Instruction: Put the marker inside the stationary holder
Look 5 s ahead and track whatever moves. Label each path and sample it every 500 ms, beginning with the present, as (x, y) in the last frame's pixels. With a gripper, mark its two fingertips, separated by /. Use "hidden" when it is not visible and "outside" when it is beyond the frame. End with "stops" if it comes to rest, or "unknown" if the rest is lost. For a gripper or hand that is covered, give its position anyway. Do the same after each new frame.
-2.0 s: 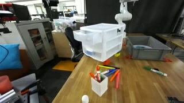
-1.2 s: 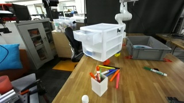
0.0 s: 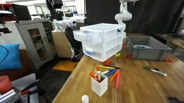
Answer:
gripper: (60, 20)/(56, 19) (74, 36)/(67, 35) (75, 37)/(68, 36) (81, 43)/(74, 41) (89, 56)/(81, 52) (90, 58)/(83, 52) (88, 63)/(81, 57) (86, 67)/(80, 60) (89, 66)/(83, 60) (94, 70)/(87, 65) (98, 71)/(91, 65)

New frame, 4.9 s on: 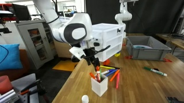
white marker with blue cap: (107, 72) (107, 72) (107, 72) (107, 72) (106, 71) (105, 70) (105, 70) (106, 68) (101, 59) (93, 49) (84, 47)
black pen: (112, 67) (112, 67) (112, 67) (112, 67) (111, 66) (109, 64) stops
gripper: (96, 70)/(90, 65) (101, 72)/(94, 66) (106, 72)/(99, 66) (103, 74)/(95, 69) (103, 75)/(96, 70) (101, 73)/(99, 71) (101, 73)/(100, 72) (102, 71)/(101, 70) (99, 62)/(98, 62) (92, 52)/(91, 51) (76, 47)/(75, 47)

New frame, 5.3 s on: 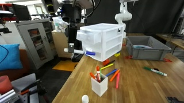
white marker with blue cap: (80, 52) (79, 64) (82, 68) (84, 68) (84, 67) (86, 64) (90, 69) (88, 67) (90, 72) (92, 74) (94, 75)
green pen: (101, 78) (101, 78) (101, 78) (101, 78) (101, 78) (101, 78) (101, 78) (101, 78) (98, 77) (97, 78) (97, 78)
gripper: (71, 52)/(71, 51) (71, 63)/(71, 62) (76, 68)/(76, 67) (77, 68)/(77, 66) (74, 66)/(74, 64) (78, 63)/(78, 61) (83, 67)/(83, 65) (81, 65)/(81, 63) (84, 69)/(84, 68) (86, 72)/(86, 70) (90, 72)/(90, 66)

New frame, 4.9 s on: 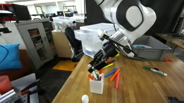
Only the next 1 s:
gripper: (89, 72)/(89, 67) (93, 68)/(93, 58) (91, 65)/(92, 56)

